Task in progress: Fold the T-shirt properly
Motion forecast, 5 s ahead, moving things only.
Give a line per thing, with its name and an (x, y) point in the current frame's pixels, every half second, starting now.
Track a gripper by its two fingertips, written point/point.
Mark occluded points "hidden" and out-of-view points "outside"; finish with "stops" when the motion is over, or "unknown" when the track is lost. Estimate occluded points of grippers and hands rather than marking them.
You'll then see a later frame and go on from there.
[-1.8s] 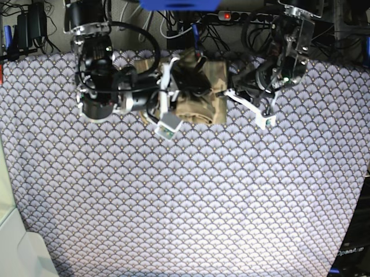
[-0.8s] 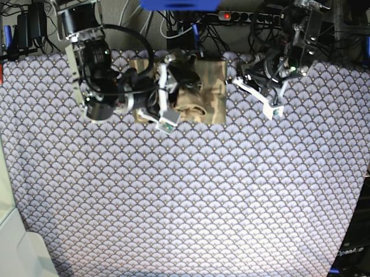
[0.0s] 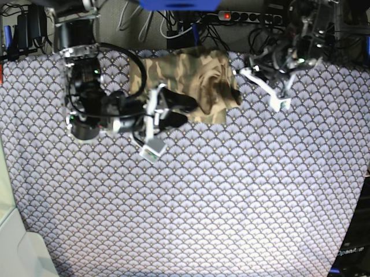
camouflage T-shirt: (184, 87) (184, 88) (184, 88) (184, 88) (183, 88) (183, 89) (183, 89) (183, 89) (183, 90) (181, 97) (176, 111)
robot's left gripper: (250, 77)/(248, 77) (262, 69)/(261, 69) (264, 62)/(263, 62) (265, 59)/(264, 60) (265, 66)/(264, 66) (264, 59)/(262, 59) (252, 53)/(251, 53) (230, 52)/(228, 52) (211, 59)/(210, 59) (209, 68)/(208, 68) (209, 114)/(208, 114)
robot's right gripper: (195, 106)/(186, 119) (177, 94)/(174, 98) (226, 71)/(224, 77) (221, 99)/(219, 104) (200, 109)/(197, 112) (189, 113)/(186, 119) (160, 91)/(157, 96) (155, 97)/(152, 102) (159, 90)/(156, 96) (154, 90)/(152, 96) (147, 92)/(144, 97)

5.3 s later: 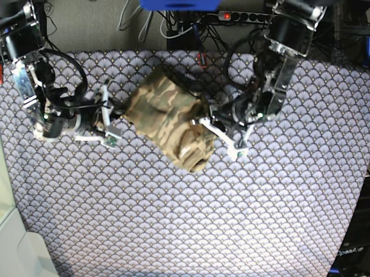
camouflage T-shirt: (171, 118) (176, 122) (180, 124) stops
robot's left gripper: (210, 123)/(209, 123) (213, 132)/(212, 132) (208, 150)/(207, 151) (205, 155)/(204, 155) (269, 151)/(268, 151) (261, 74)/(260, 74) (231, 28)/(231, 28) outside outside (244, 4)/(244, 4) (246, 12)/(246, 12)
robot's right gripper: (123, 108)/(120, 113) (122, 109)/(119, 113) (152, 86)/(149, 91) (154, 76)/(151, 81) (117, 81)/(114, 86) (67, 56)/(66, 57) (65, 25)/(64, 26) outside (113, 8)/(113, 9) (112, 13)/(111, 13) (115, 14)/(114, 14)

